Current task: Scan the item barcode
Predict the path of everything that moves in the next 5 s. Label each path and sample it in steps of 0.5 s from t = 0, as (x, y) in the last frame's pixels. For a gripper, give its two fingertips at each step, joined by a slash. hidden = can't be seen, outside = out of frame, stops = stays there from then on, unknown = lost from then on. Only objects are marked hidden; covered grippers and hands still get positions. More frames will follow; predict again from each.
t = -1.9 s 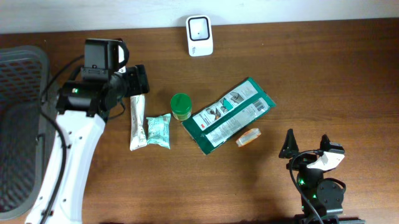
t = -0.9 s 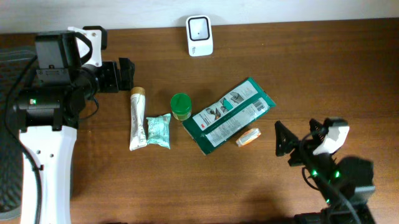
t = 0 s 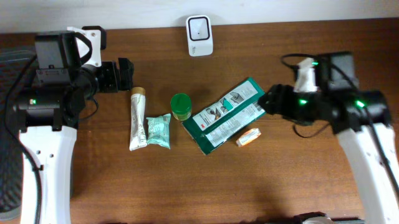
small orange tissue pack: (248, 138) (248, 138) (248, 138) (249, 138) (254, 147) (254, 147) (252, 146) (251, 144) (250, 142) (243, 143) (224, 111)
robot's right gripper: (262, 103)/(281, 110) (229, 125)/(232, 126) (256, 136)/(258, 136) (237, 131)/(238, 132) (267, 143)/(267, 143) (267, 151)/(268, 151) (259, 126)/(260, 126) (252, 136)/(264, 137) (249, 147)/(258, 148) (252, 148)/(252, 148) (220, 113)/(220, 113)

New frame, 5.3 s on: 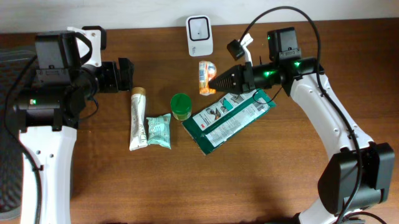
small orange tissue pack: (207, 78) hidden hidden hidden (206, 16) hidden (206, 10) (273, 52) (287, 96) (298, 104) (300, 107)
robot's right gripper: (209, 85)/(209, 85) (214, 91)/(214, 91) (224, 30)/(224, 30) (210, 12)/(210, 12) (209, 19)/(209, 19) (209, 20)/(209, 20) (210, 15)/(210, 15) (280, 61)/(280, 61) (291, 102)/(291, 102) (295, 104)/(306, 108) (289, 83)/(298, 87)

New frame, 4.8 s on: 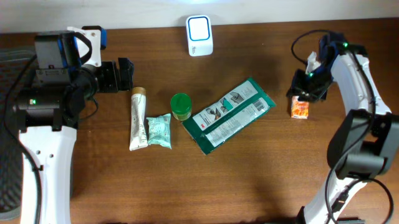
flat green and white glove package: (229, 116) (229, 116) (229, 116) (224, 116) (213, 116) (203, 116) (200, 114) (198, 112) (208, 107) (212, 88) (206, 70)
small jar with green lid: (181, 106) (181, 106) (181, 106) (180, 107) (178, 107) (175, 108) (173, 107) stops
robot's right gripper: (288, 96)/(297, 99) (271, 79)/(284, 85) (252, 115)/(260, 122) (240, 105)/(248, 110) (214, 98)/(223, 101) (209, 116)/(218, 120) (199, 104)/(205, 106) (198, 112)/(201, 113) (208, 106)/(208, 106) (210, 89)/(210, 89) (208, 75)/(208, 75)

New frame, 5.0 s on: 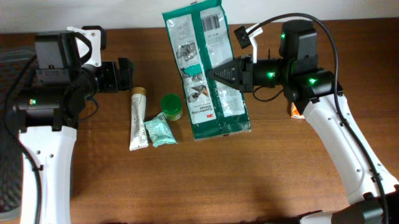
flat green and white glove package: (206, 70) (224, 61) hidden hidden hidden (223, 34) (265, 61) (306, 95) (324, 114) (324, 120) (322, 123)
robot's right gripper: (208, 75)/(208, 75) (222, 63)/(222, 63) (222, 20)/(222, 20) (227, 29)/(227, 29) (225, 32)/(225, 32) (226, 33)/(226, 33) (249, 32)/(249, 31) (308, 82)/(308, 82) (332, 112)/(332, 112) (324, 103)/(342, 111) (299, 72)/(327, 77)

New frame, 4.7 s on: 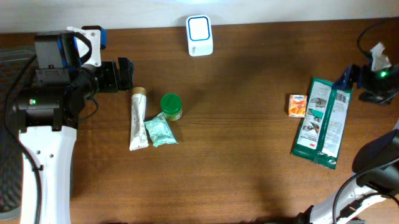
small jar with green lid: (171, 106) (171, 106) (171, 106) (171, 106) (171, 106) (170, 105) (170, 104) (175, 103) (181, 102) (195, 101) (209, 100)
robot's right gripper: (334, 86)/(359, 97) (252, 62)/(279, 60) (163, 95)/(185, 79) (161, 101)/(181, 90) (158, 108)/(178, 97) (159, 92)/(180, 82) (157, 102)/(177, 90) (160, 107)/(178, 97) (174, 104)/(186, 98) (213, 95)/(227, 93) (213, 97)/(235, 99)

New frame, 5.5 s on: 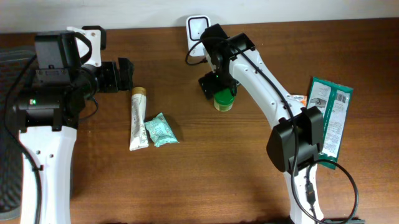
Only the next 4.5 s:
small jar with green lid: (224, 98) (224, 100) (229, 90) (234, 87) (235, 95) (236, 95) (236, 95) (236, 95) (222, 82) (199, 68)
robot's right gripper: (210, 95)/(236, 83) (214, 102)/(231, 90) (225, 91)/(242, 87) (228, 80)/(242, 87) (225, 87)/(249, 99) (226, 94)/(250, 81) (228, 101)/(246, 89) (231, 100)/(244, 91) (225, 83)/(239, 79) (198, 53)/(207, 64)

